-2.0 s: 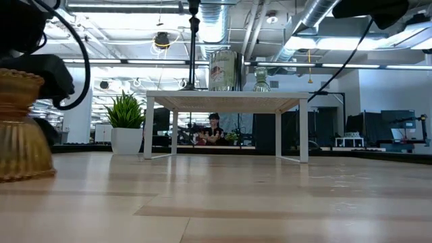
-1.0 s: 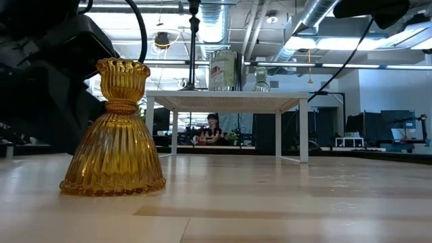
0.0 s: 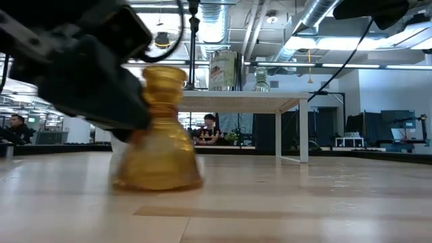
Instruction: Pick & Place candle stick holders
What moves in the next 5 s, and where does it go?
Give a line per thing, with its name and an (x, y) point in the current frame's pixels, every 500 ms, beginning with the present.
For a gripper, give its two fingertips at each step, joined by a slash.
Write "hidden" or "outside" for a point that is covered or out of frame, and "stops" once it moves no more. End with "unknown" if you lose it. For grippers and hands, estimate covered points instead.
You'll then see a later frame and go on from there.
amber glass candle stick holder: (160, 130) (234, 134) (266, 136) (266, 136) (266, 136) (265, 136) (263, 136) (261, 136) (261, 136) (261, 134) (260, 130)
left gripper: (150, 123)/(147, 119) (240, 126)/(229, 123) (261, 92)/(236, 95) (207, 76)/(191, 73) (153, 60)/(146, 52) (131, 54)/(128, 44) stops
right gripper: (332, 13)/(335, 15) (332, 10)/(335, 12) (332, 10)/(335, 12) (325, 43)/(327, 46) (318, 76)/(318, 80) (307, 94)/(305, 101) (292, 100)/(288, 112) (278, 107)/(271, 123) (258, 115)/(266, 124) (244, 118)/(260, 123) (242, 116)/(250, 121)

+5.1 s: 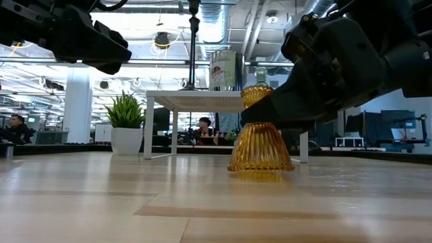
amber glass candle stick holder: (260, 130) (267, 125) (273, 55) (267, 42) (269, 65) (267, 72) (262, 76) (263, 76) (266, 76) (268, 75) (270, 75)
right gripper: (241, 115)/(248, 121) (248, 111)/(252, 117) (258, 37)/(266, 41) (253, 32)/(261, 32) (254, 59)/(263, 59) (253, 67)/(262, 67) (249, 71)/(258, 71) (250, 72)/(260, 71) (253, 73)/(265, 71) (256, 61)/(267, 62) (259, 42)/(268, 48)

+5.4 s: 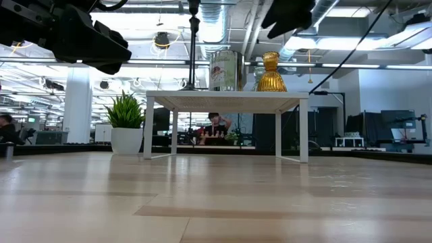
left gripper: (132, 55)/(128, 45) (132, 55)/(128, 45) (132, 55)/(128, 45) (132, 53)/(128, 44) (132, 53)/(128, 44) (132, 53)/(128, 44) (132, 53)/(128, 44) (132, 45)/(129, 40) (133, 34)/(131, 34) stops
right gripper: (261, 27)/(268, 36) (277, 39)/(282, 44) (293, 51)/(296, 52) (291, 65)/(294, 67) (282, 77)/(285, 79) (278, 77)/(281, 79) (277, 81)/(280, 83) (278, 54)/(281, 55) (279, 18)/(282, 20) (311, 0)/(315, 0) (344, 0)/(348, 0)

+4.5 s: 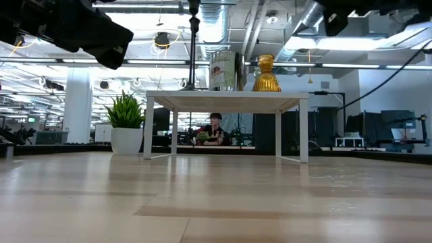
left gripper: (133, 34)/(131, 34) (133, 36)/(131, 35) (133, 36)/(131, 36) (133, 37)/(131, 36) (133, 37)/(131, 37) (137, 36)/(135, 36) (156, 29)/(153, 28) (119, 28)/(117, 27) (102, 26)/(100, 26) (93, 52)/(94, 50) (90, 68)/(92, 65)
right gripper: (311, 0)/(315, 0) (344, 0)/(348, 0) (357, 0)/(360, 0) (359, 0)/(361, 1) (354, 6)/(356, 8) (352, 23)/(354, 24) (355, 22)/(357, 23) (355, 23)/(357, 24) (355, 23)/(357, 24) (355, 25)/(357, 27) (354, 39)/(356, 40)

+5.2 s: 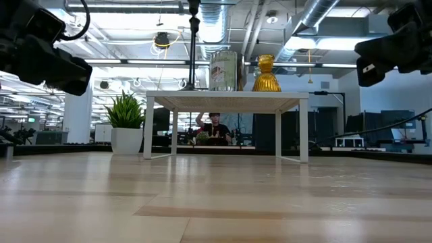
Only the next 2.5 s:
left gripper: (90, 72)/(92, 68) (86, 84)/(92, 75) (86, 91)/(93, 80) stops

